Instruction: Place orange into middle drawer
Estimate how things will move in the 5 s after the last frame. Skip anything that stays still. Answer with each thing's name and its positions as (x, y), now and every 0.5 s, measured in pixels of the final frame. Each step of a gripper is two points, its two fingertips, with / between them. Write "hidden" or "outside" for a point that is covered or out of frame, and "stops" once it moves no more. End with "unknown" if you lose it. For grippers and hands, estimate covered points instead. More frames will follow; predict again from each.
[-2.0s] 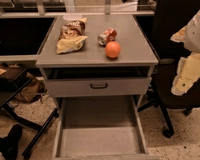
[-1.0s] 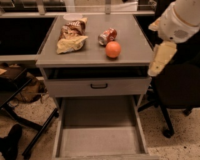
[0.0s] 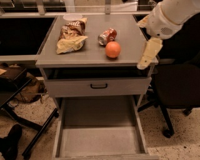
orange: (113, 49) (113, 49) (113, 49) (113, 49) (113, 49) (113, 49) (113, 49) (113, 49) (112, 49) (118, 56) (127, 70)
robot gripper: (141, 67)/(138, 25) (133, 65)/(130, 25) (125, 64)/(122, 26) (119, 62)/(115, 27) (116, 61)/(111, 28) (115, 61)/(110, 31) (116, 62)/(111, 35) (113, 60)/(110, 39) (112, 58)/(110, 42) (117, 66)/(115, 48) (127, 80)/(124, 61)

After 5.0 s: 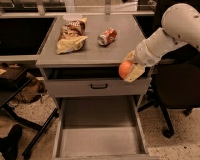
orange: (127, 70) (127, 76) (126, 86) (125, 99) (121, 107) (114, 118) (111, 123) (109, 126) (106, 129) (105, 131) (105, 131)
robot gripper: (127, 80)/(124, 61) (126, 86)/(124, 67) (125, 96)/(122, 77) (124, 109)/(121, 90) (120, 117)/(118, 99) (113, 127)/(111, 110) (111, 132)/(108, 115) (108, 134)/(106, 118) (105, 137)/(104, 122) (103, 139)/(103, 124) (103, 139)/(103, 124)

